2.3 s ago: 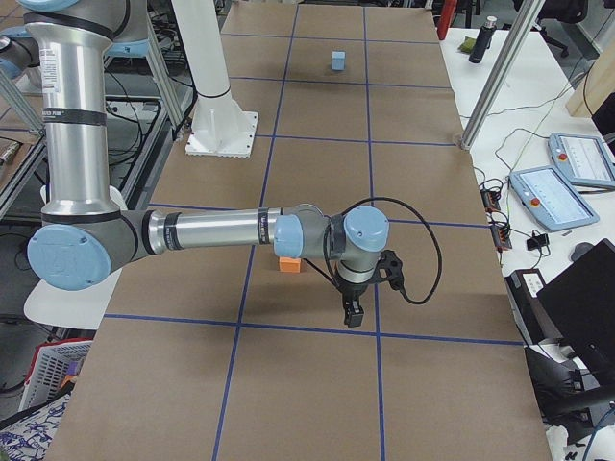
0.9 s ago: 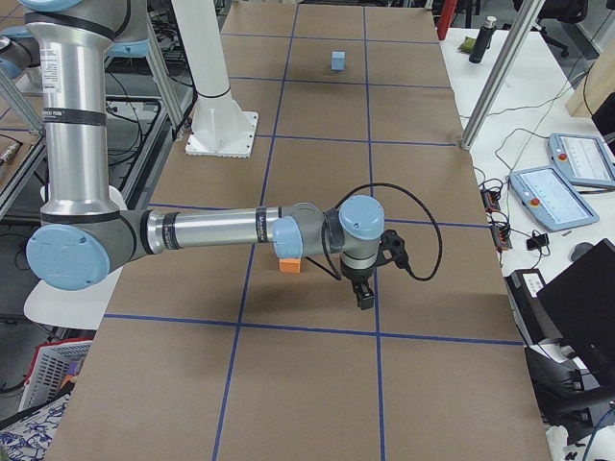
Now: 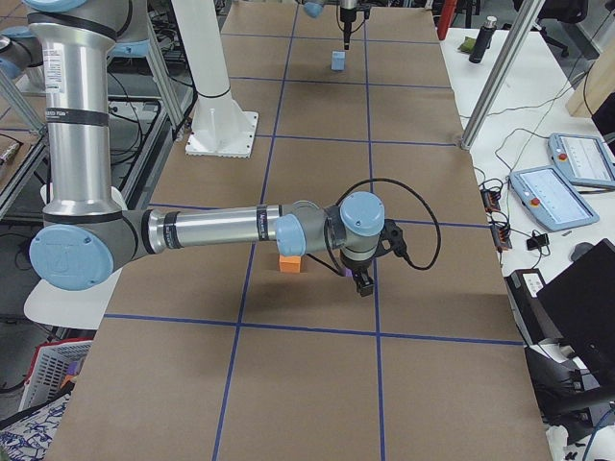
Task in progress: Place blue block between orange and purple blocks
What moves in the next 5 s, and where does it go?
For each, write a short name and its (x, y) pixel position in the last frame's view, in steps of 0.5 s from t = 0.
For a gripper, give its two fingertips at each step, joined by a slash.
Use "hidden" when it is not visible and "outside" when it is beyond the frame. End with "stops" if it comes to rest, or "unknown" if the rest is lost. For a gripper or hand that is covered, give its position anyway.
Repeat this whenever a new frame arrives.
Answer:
light blue block: (338, 61) (338, 61) (339, 62) (342, 65) (340, 87) (336, 114) (333, 123) (329, 130) stops
robot's left gripper: (346, 43)/(345, 51) (341, 51)/(339, 61) (337, 57)/(335, 67) (339, 64)/(337, 70) (343, 76)/(343, 82) (332, 114)/(332, 121) (324, 130)/(324, 141) (333, 118)/(333, 132) (353, 71)/(350, 84) (367, 21)/(361, 32) outside
robot's right gripper: (348, 259)/(361, 289) (347, 259)/(360, 289) (347, 259)/(360, 289) (347, 259)/(359, 289) (346, 260)/(358, 290) (345, 260)/(358, 290) (343, 259)/(356, 289) (347, 242)/(359, 272) (352, 191)/(359, 218) (346, 140)/(347, 162) (331, 111)/(332, 128)

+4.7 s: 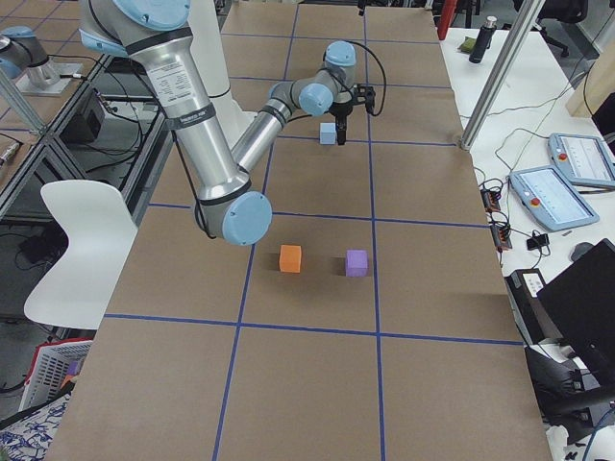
light blue block: (328, 134) (328, 134) (328, 134) (328, 134) (333, 135) (338, 136) (339, 152) (334, 193) (329, 235) (327, 250) (324, 263)
robot's left gripper: (366, 6)/(358, 16) outside outside outside stops
robot's right gripper: (339, 124)/(340, 143) (328, 109)/(329, 123) (325, 117)/(326, 131) (324, 126)/(325, 139) (325, 129)/(326, 141) (330, 129)/(331, 138) (342, 146)/(344, 157) (338, 186)/(340, 198) (327, 229)/(329, 243) (321, 259)/(321, 274) (324, 253)/(324, 275)

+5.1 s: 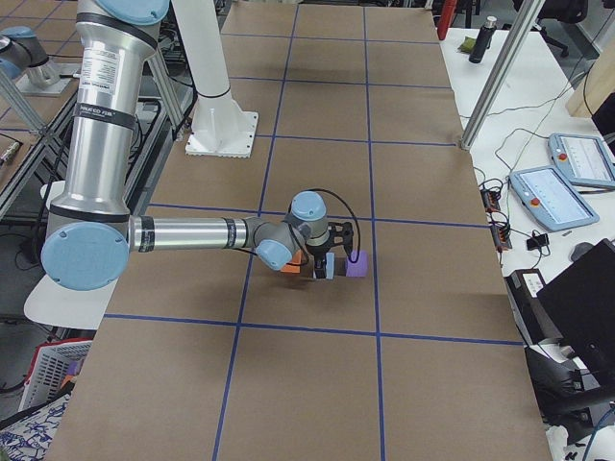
robot's right gripper: (324, 250)/(324, 275) (329, 257)/(332, 283) (332, 280)/(340, 311) (329, 275)/(335, 308) stops

